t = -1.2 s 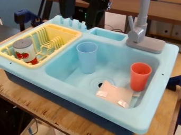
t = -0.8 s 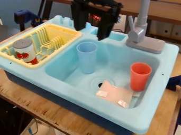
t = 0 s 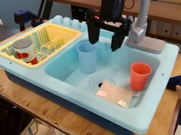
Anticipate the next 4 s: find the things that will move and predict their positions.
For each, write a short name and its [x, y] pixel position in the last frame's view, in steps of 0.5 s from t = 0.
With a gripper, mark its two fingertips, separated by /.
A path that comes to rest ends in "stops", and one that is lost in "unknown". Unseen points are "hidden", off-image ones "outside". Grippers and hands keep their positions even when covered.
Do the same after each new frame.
light blue plastic cup: [87, 57] [87, 57] [87, 57] [87, 57] [84, 58] [77, 60] [71, 61] [66, 67] [62, 74]
black robot gripper: [94, 43]/[115, 50] [91, 46]/[112, 54] [88, 49]/[108, 56] [87, 52]/[103, 59] [86, 55]/[95, 60] [80, 57]/[87, 60] [73, 58]/[79, 61] [68, 64]/[74, 67] [65, 71]/[70, 74]

